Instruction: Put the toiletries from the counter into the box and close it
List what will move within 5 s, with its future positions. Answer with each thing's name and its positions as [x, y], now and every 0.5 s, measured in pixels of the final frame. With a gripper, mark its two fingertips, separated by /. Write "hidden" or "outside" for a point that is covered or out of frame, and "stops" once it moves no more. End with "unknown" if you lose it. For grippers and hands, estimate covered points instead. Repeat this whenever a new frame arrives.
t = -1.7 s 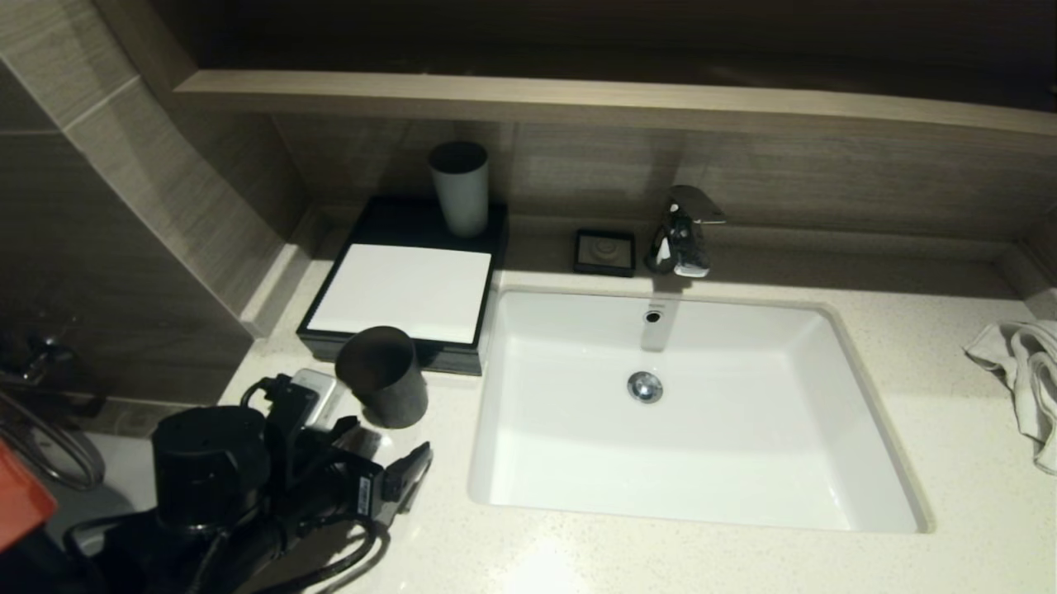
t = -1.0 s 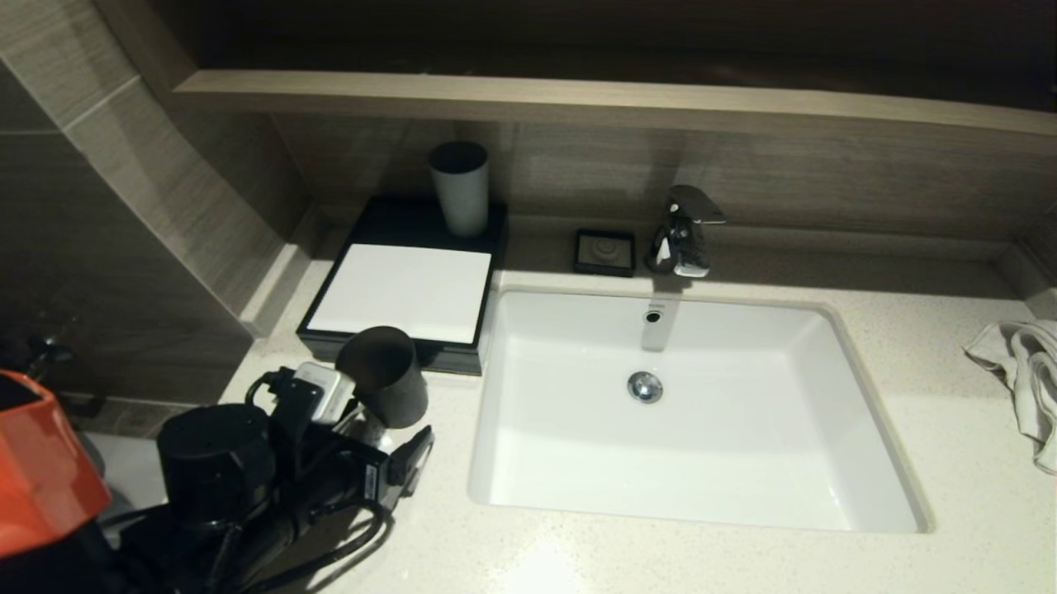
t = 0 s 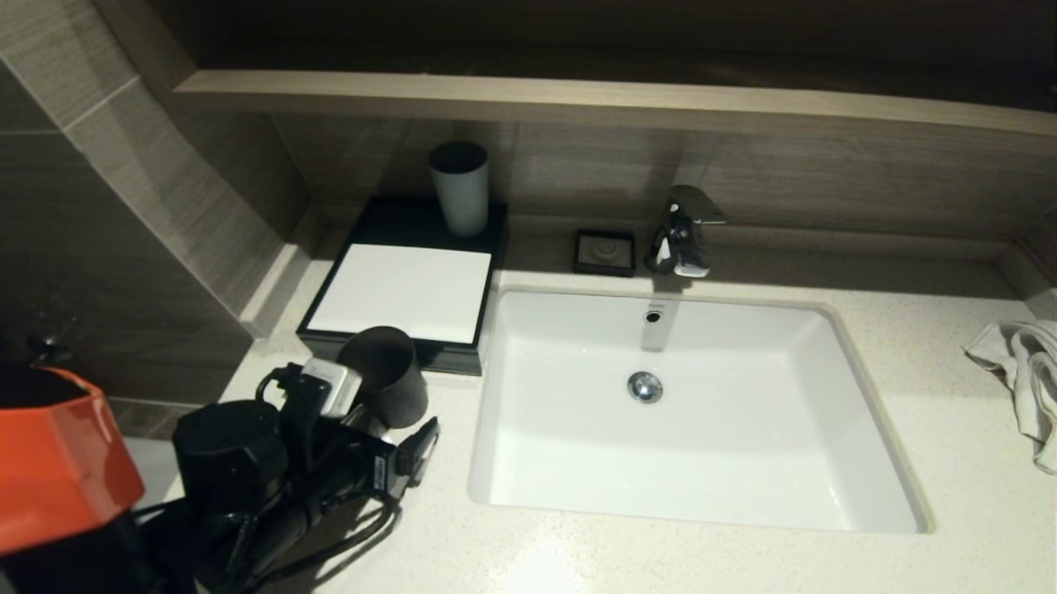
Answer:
black cup: [383, 376] [383, 376] [383, 376] [385, 376] [389, 375] [380, 375] [358, 363] [336, 351] [322, 324] [324, 284] [345, 266]
robot's left gripper: [360, 397]/[436, 424] [364, 393]/[439, 420] [365, 392]/[440, 418] [375, 391]/[432, 410] [381, 396]/[426, 411] [370, 400]/[415, 415] [349, 387]/[397, 399] [330, 373]/[380, 385] [315, 349]/[369, 360] [313, 310]/[368, 319] [331, 294]/[384, 301]

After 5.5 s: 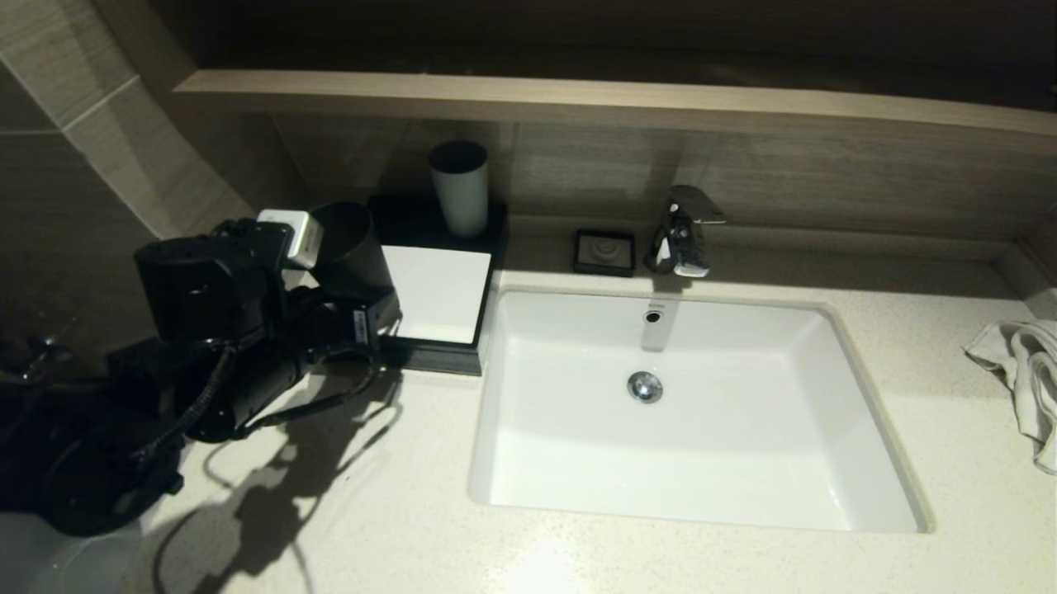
black cup: [350, 257] [356, 250] [360, 240] [365, 225] [368, 210] [371, 204] [375, 201] [379, 199] [382, 197] [383, 193] [382, 188]
robot's left gripper: [336, 286]/[387, 292] [342, 278]/[392, 283] [347, 271]/[396, 275] [350, 257]/[399, 261] [351, 238]/[399, 241] [357, 233]/[403, 236] [362, 232]/[408, 235] [361, 227]/[406, 229] [365, 224]/[409, 227] [367, 220]/[411, 223] [366, 215]/[409, 217]

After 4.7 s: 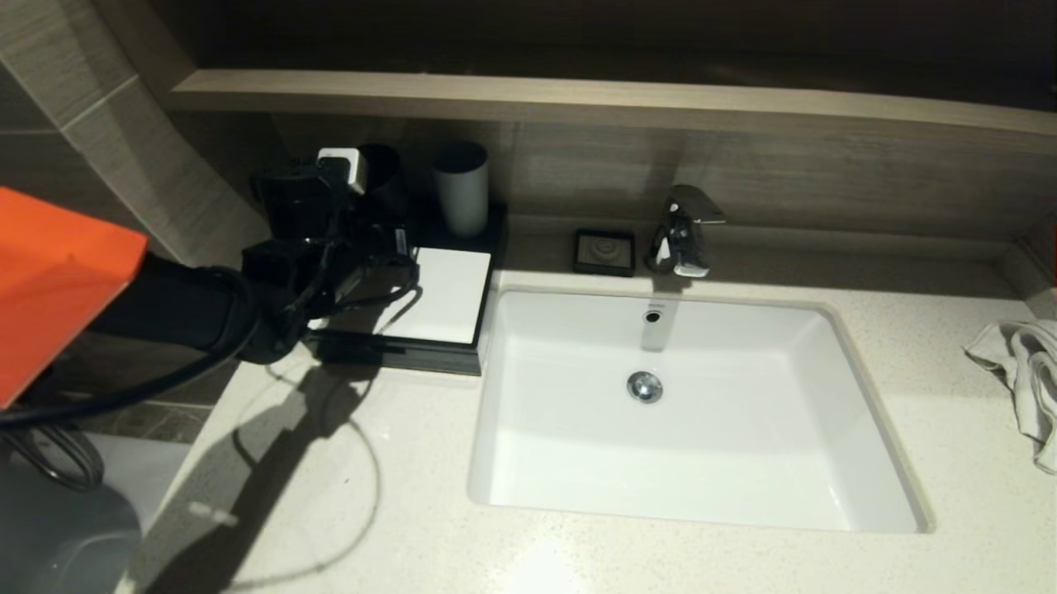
robot's left gripper: [367, 218]/[410, 220] [366, 213]/[409, 215] [369, 212]/[412, 214] [369, 208]/[412, 210] [372, 208]/[415, 210] [375, 208]/[417, 210] [377, 208]/[418, 210] [368, 207]/[427, 209] [361, 207]/[429, 208] [344, 219]/[419, 217] [319, 239]/[389, 239]

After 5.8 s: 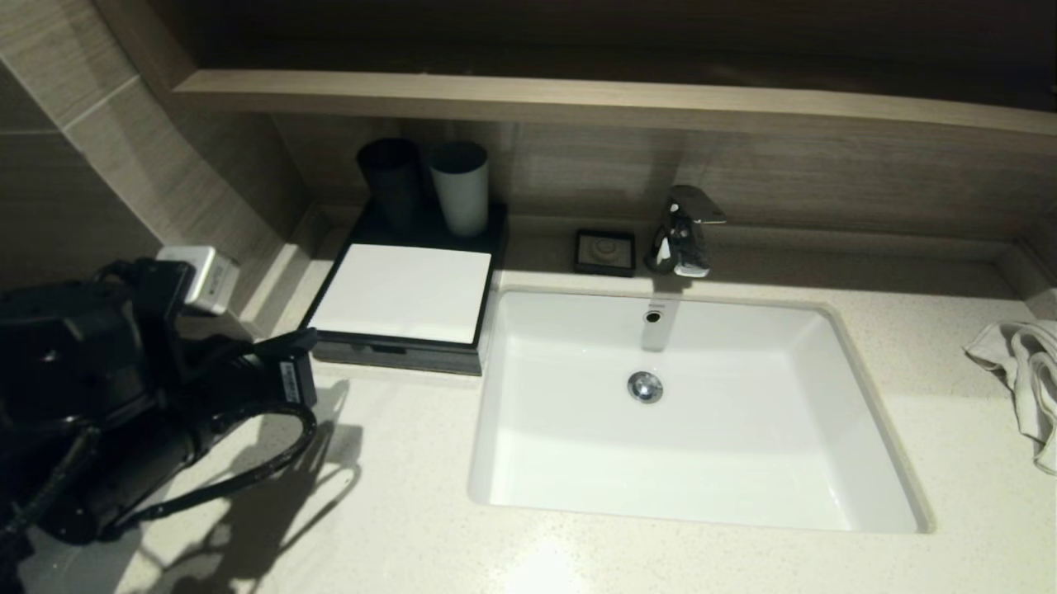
robot's left gripper: [305, 333]/[308, 333] [259, 373]/[262, 373] [170, 414]/[173, 414] [78, 509]/[81, 509] [34, 575]/[37, 575] outside outside outside outside stops

